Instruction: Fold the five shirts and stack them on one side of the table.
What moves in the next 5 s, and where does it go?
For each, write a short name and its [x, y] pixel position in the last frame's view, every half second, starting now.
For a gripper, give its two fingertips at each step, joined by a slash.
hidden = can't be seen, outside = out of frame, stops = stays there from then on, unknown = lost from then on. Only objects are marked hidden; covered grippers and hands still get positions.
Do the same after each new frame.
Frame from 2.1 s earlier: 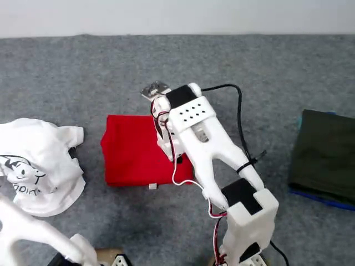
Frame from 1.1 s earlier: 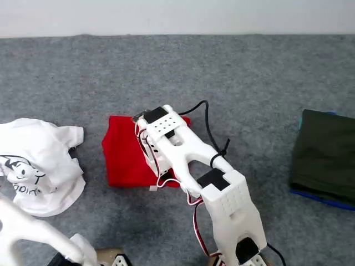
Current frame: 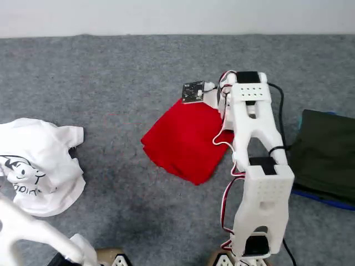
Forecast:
red folded shirt: [189, 141] [189, 138] [189, 136] [189, 136] [195, 135] [219, 130] [244, 126] [283, 133] [323, 141] [330, 150] [328, 152]
right gripper: [228, 122]/[229, 127] [230, 114]/[225, 121] [224, 112]/[217, 119] [206, 120]/[200, 125] [198, 125]/[193, 128] [224, 113]/[219, 116] [250, 102]/[245, 104] [298, 113]/[294, 116] [345, 124]/[344, 128] [354, 133]/[354, 138] [346, 136]/[334, 140]

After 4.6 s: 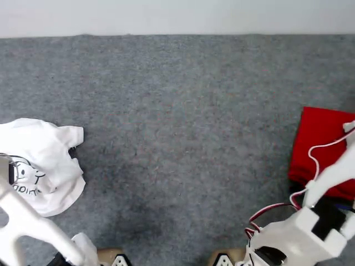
white printed T-shirt: [39, 165] [39, 165] [39, 165] [39, 165] [39, 165] [39, 165] [39, 163] [57, 142] [111, 150] [148, 164] [154, 178]
left gripper: [2, 183]/[7, 185] [2, 183]/[7, 185] [3, 183]/[8, 186] [4, 182]/[10, 185] [17, 176]/[27, 182] [45, 167]/[64, 179] [54, 166]/[60, 170] [62, 119]/[68, 122] [113, 139]/[118, 143] [127, 149]/[137, 156] [94, 147]/[111, 157]
right gripper: [354, 134]/[354, 140] [341, 140]/[331, 145] [329, 162]/[324, 165] [354, 169]/[354, 173] [350, 158]/[345, 161] [327, 173]/[320, 176] [318, 181]/[312, 184] [314, 185]/[308, 188] [312, 186]/[305, 190] [302, 184]/[292, 188] [268, 175]/[255, 184]

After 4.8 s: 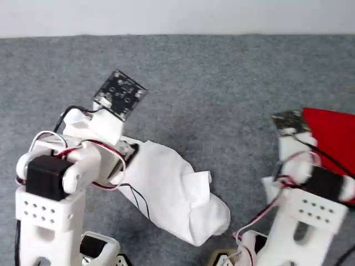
white printed T-shirt: [154, 178] [154, 178] [154, 178] [155, 176] [151, 171] [143, 175] [142, 181] [140, 181] stops
left gripper: [103, 144]/[121, 156] [80, 151]/[95, 159] [58, 158]/[70, 162] [36, 166]/[45, 168] [22, 172]/[29, 174] outside [6, 200]/[11, 205] [21, 185]/[31, 195] [36, 170]/[50, 185] [51, 165]/[64, 178] [66, 167]/[73, 175]
right gripper: [288, 178]/[275, 185] [238, 171]/[226, 183] [203, 171]/[194, 181] [192, 166]/[189, 170] [154, 145]/[150, 149] [105, 137]/[100, 145] [120, 144]/[112, 158] [156, 153]/[148, 167] [193, 161]/[183, 175] [208, 167]/[198, 181] [209, 171]/[199, 185]

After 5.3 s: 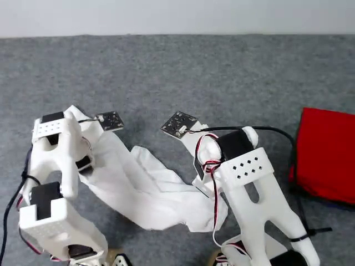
white printed T-shirt: [139, 181] [127, 180] [116, 180] [110, 179] [112, 180] [118, 179] [126, 176] [126, 176] [126, 176] [127, 177] [135, 172]
left gripper: [75, 168]/[79, 172] [46, 169]/[53, 174] [16, 170]/[28, 177] [2, 176]/[10, 182] [0, 181]/[6, 185] [1, 180]/[8, 184] [2, 178]/[11, 183] [2, 178]/[12, 183] [2, 178]/[12, 183] [2, 178]/[12, 183] [11, 172]/[20, 176]
right gripper: [209, 173]/[200, 187] [190, 183]/[181, 197] [171, 193]/[162, 208] [151, 220]/[146, 229] [155, 226]/[152, 231] [180, 188]/[177, 198] [208, 136]/[205, 153] [209, 157]/[205, 174] [192, 201]/[188, 218] [193, 198]/[189, 208] [211, 177]/[208, 182]

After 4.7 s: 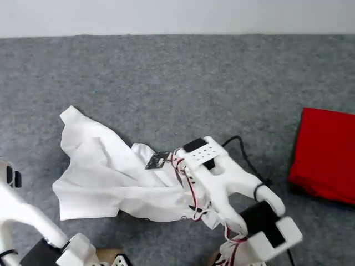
white printed T-shirt: [128, 177] [140, 168] [150, 165] [149, 166] [150, 166] [150, 165] [156, 155] [164, 136] [164, 136] [164, 136] [162, 147]
left gripper: [2, 178]/[12, 183] [16, 168]/[26, 172] [65, 164]/[76, 173] [103, 183]/[116, 200] [115, 199]/[127, 219] [119, 208]/[125, 215] [119, 181]/[124, 185] [78, 109]/[83, 111] [71, 102]/[77, 105] [65, 96]/[71, 99] [76, 109]/[82, 112]
right gripper: [195, 197]/[192, 202] [222, 164]/[219, 168] [236, 147]/[233, 151] [235, 149]/[232, 153] [238, 149]/[235, 154] [240, 149]/[237, 154] [245, 138]/[242, 142] [258, 122]/[255, 127] [251, 127]/[247, 131] [243, 131]/[239, 136] [230, 152]/[226, 157]

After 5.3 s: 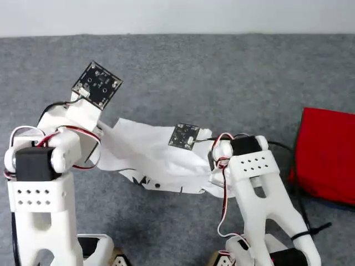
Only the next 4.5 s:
white printed T-shirt: [160, 158] [165, 158] [169, 139] [166, 105] [163, 108] [163, 124] [168, 132] [172, 135] [173, 121] [173, 139]
left gripper: [90, 125]/[96, 129] [90, 124]/[96, 127] [71, 91]/[78, 97] [28, 40]/[36, 53] [0, 38]/[3, 48] [19, 40]/[20, 51] [54, 47]/[58, 57] [84, 47]/[90, 58] [91, 34]/[97, 43] [109, 95]/[114, 100]
right gripper: [220, 172]/[217, 176] [225, 157]/[221, 162] [253, 102]/[249, 107] [304, 40]/[298, 50] [345, 21]/[333, 34] [329, 46]/[318, 58] [293, 65]/[286, 73] [265, 74]/[261, 79] [264, 51]/[259, 58] [256, 96]/[252, 101]

